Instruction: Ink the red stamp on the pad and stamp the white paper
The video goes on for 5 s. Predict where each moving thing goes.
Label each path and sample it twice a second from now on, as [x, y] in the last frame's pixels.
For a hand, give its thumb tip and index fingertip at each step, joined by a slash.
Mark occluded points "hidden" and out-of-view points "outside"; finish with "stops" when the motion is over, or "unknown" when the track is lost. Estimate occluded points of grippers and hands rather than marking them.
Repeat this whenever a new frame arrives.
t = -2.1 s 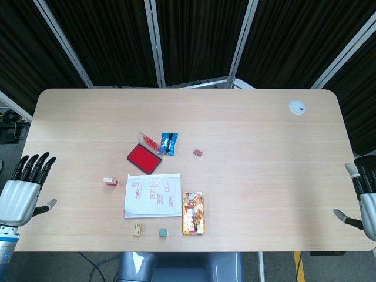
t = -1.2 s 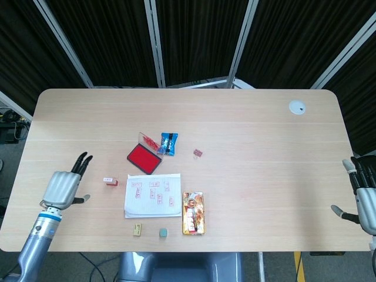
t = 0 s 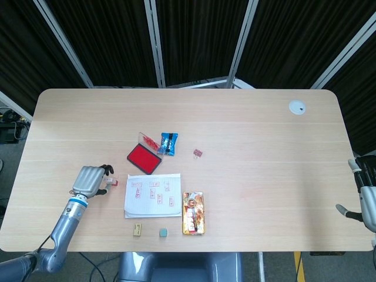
small red and white stamp: [110, 182] [110, 182] [110, 182] [115, 172] [126, 159] [135, 157] [142, 157] stops
left robot hand: [109, 185]/[112, 173] [110, 184]/[112, 175] [110, 183]/[111, 177] [115, 174]/[115, 167] [125, 162]/[126, 154] [135, 160]/[137, 152] [142, 160]/[143, 153] stops
right robot hand: [337, 206]/[350, 160] [338, 206]/[350, 160] [338, 205]/[351, 160] [339, 205]/[351, 160] [342, 204]/[356, 159] [346, 203]/[361, 158] [348, 202]/[363, 158] stops

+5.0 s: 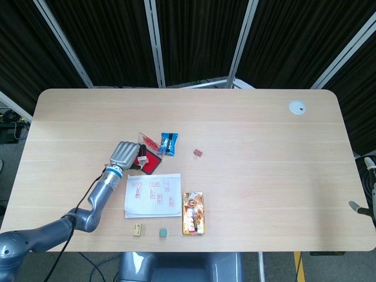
small red and white stamp: [143, 160] [148, 171] [148, 192] [143, 201] [147, 202] [151, 205] [151, 206] [151, 206] [151, 204] [148, 190] [122, 172]
left robot hand: [143, 162]/[145, 155] [147, 174]/[149, 167] [147, 194]/[150, 187] [143, 204]/[146, 198] [147, 204]/[150, 198] [151, 208]/[155, 202] [151, 208]/[155, 202] [150, 209]/[154, 203] [150, 207]/[153, 201] [147, 192]/[149, 186] [121, 175]/[122, 167]

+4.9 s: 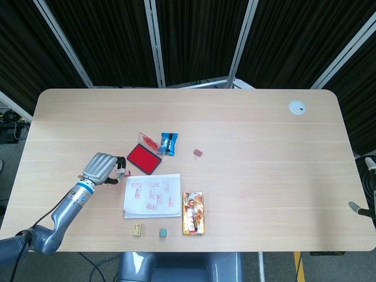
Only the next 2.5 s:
small red and white stamp: [123, 173] [110, 169] stops
left robot hand: [123, 176]/[124, 168] [110, 171]/[110, 164] [111, 172]/[112, 165] [112, 175]/[113, 164] [107, 175]/[110, 155] [83, 180]/[82, 138]
right robot hand: [350, 203]/[367, 159] [348, 204]/[365, 159] [348, 204]/[364, 160] [348, 204]/[364, 160] [347, 204]/[363, 160] [342, 204]/[359, 159]

